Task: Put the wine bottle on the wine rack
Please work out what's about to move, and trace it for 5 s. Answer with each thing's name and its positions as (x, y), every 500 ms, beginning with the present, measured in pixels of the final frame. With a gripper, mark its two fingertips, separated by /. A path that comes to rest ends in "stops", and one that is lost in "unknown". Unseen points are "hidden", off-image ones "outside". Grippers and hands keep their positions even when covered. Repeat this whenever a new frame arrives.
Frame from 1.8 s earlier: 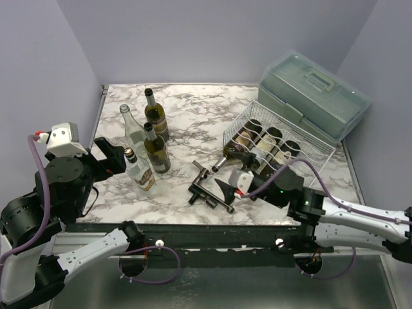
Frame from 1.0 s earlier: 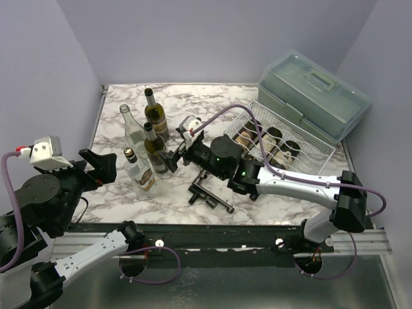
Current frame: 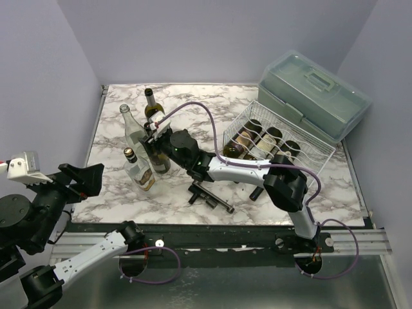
dark green wine bottle: (156, 151) (166, 151) (186, 151) (222, 164) (255, 181) (265, 189) (272, 190) (278, 191) (289, 185) (292, 183) (293, 182)
robot's left gripper: (75, 169)/(101, 164) (72, 170)/(96, 165) (83, 165)/(109, 160) (108, 154)/(136, 151) (119, 150)/(146, 147) (118, 152)/(145, 149) (117, 153)/(144, 151) (112, 154)/(139, 152) (110, 157)/(137, 156) (105, 159)/(132, 157) (103, 160)/(130, 159)
robot's right gripper: (138, 139)/(149, 129) (145, 135)/(149, 130) (162, 137)/(165, 129) (203, 174)/(203, 166) (226, 196)/(224, 188) (234, 217)/(231, 210) (245, 217)/(241, 210) (256, 213)/(252, 207) (269, 211)/(264, 206) (273, 209)/(269, 205) (278, 207)/(272, 202)

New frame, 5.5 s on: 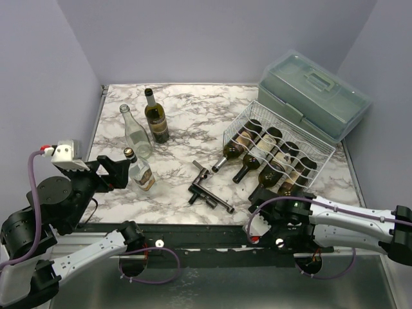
robot's left gripper: (101, 161)/(128, 160) (109, 157)/(137, 157) (106, 158)/(134, 157) (103, 159)/(131, 158) (103, 159)/(131, 159) (109, 156)/(137, 154) (111, 152)/(139, 149) (115, 147)/(144, 145) (125, 129)/(155, 127) (112, 117)/(139, 110) (112, 115)/(133, 109)
robot's right gripper: (278, 215)/(263, 199) (273, 224)/(260, 210) (272, 217)/(268, 212) (277, 210)/(273, 206) (281, 212)/(269, 199) (268, 214)/(256, 198) (233, 212)/(228, 185) (204, 189)/(217, 168) (202, 173)/(221, 161) (223, 169)/(243, 158) (229, 170)/(249, 157)

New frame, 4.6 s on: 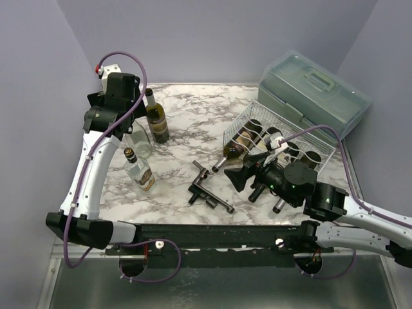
tall clear glass bottle: (136, 135) (136, 135) (138, 135) (151, 133) (167, 128) (172, 136) (177, 143) (178, 144) (178, 144) (174, 143) (171, 152)
robot's left gripper: (108, 117)/(134, 109) (115, 114)/(134, 109) (126, 115)/(134, 113) (138, 114)/(145, 112) (147, 105)/(154, 103) (150, 112)/(157, 110) (151, 117)/(158, 115) (151, 118)/(158, 116) (151, 121)/(158, 118) (148, 119)/(155, 117) (155, 128)/(163, 127)
robot's right gripper: (225, 169)/(245, 157) (228, 171)/(247, 158) (224, 173)/(244, 161) (221, 168)/(242, 157) (184, 138)/(205, 123) (161, 142)/(177, 123) (152, 137)/(167, 118) (152, 138)/(163, 124) (152, 139)/(162, 123) (149, 137)/(158, 122) (150, 149)/(165, 131)

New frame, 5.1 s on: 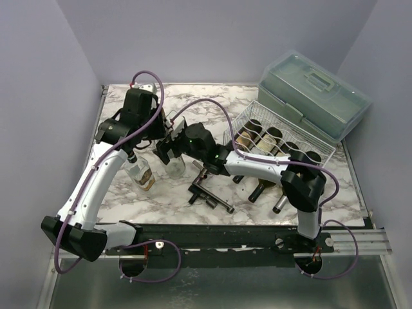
tall clear glass bottle: (170, 154) (176, 157) (176, 157) (176, 157) (175, 157) (174, 156) (187, 135) (219, 119) (234, 114) (245, 111) (248, 117)
robot's left gripper: (157, 132)/(165, 131) (165, 135)/(174, 135) (154, 129)/(179, 127) (120, 117)/(149, 112) (86, 140)/(116, 132) (77, 153)/(107, 144) (77, 153)/(106, 144) (78, 153)/(107, 144) (81, 153)/(111, 144) (83, 153)/(112, 144) (84, 155)/(113, 146)
robot's right gripper: (153, 152)/(168, 135) (162, 160)/(176, 143) (157, 151)/(173, 134) (158, 157)/(172, 140) (159, 150)/(168, 141) (160, 149)/(168, 139) (170, 125)/(178, 115) (201, 111)/(208, 100) (223, 108)/(227, 97) (222, 113)/(224, 103) (223, 124)/(223, 115)

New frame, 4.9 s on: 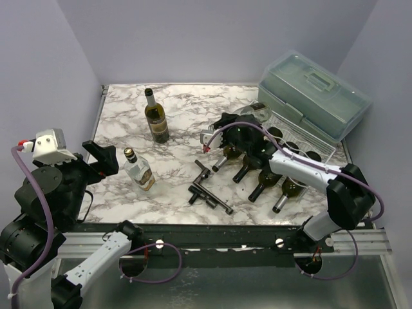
robot's left gripper: (84, 154)/(113, 146) (86, 156)/(115, 148) (90, 156)/(118, 148) (90, 157)/(118, 149) (90, 157)/(119, 149) (94, 156)/(122, 149) (100, 154)/(128, 147) (100, 154)/(128, 147) (99, 154)/(127, 147) (90, 153)/(118, 146) (85, 154)/(113, 146)
robot's right gripper: (223, 123)/(223, 113) (223, 128)/(223, 120) (225, 137)/(225, 127) (226, 146)/(226, 131) (226, 151)/(227, 130) (221, 158)/(220, 140) (220, 150)/(220, 138) (224, 153)/(224, 134) (209, 171)/(209, 148) (171, 173)/(182, 153) (145, 169)/(155, 158)

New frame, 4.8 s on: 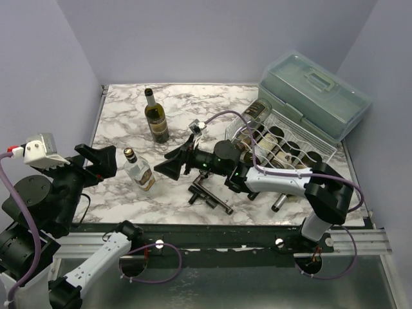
square clear bottle with gold cap: (140, 171) (140, 171) (140, 171) (140, 171) (139, 173) (147, 172) (173, 157) (198, 134) hidden (272, 120) (269, 124)
robot's left gripper: (86, 154)/(113, 146) (85, 155)/(112, 147) (83, 155)/(111, 147) (78, 159)/(105, 151) (77, 161)/(105, 153) (78, 161)/(105, 152) (79, 161)/(105, 152) (88, 155)/(115, 147) (93, 153)/(119, 145) stops
robot's right gripper: (155, 168)/(164, 157) (122, 160)/(139, 150) (117, 165)/(136, 152) (116, 163)/(133, 152) (119, 160)/(133, 150) (132, 157)/(138, 152) (160, 137)/(166, 132) (202, 107)/(209, 102) (236, 95)/(243, 89) (246, 109)/(249, 102) (235, 127)/(235, 120)

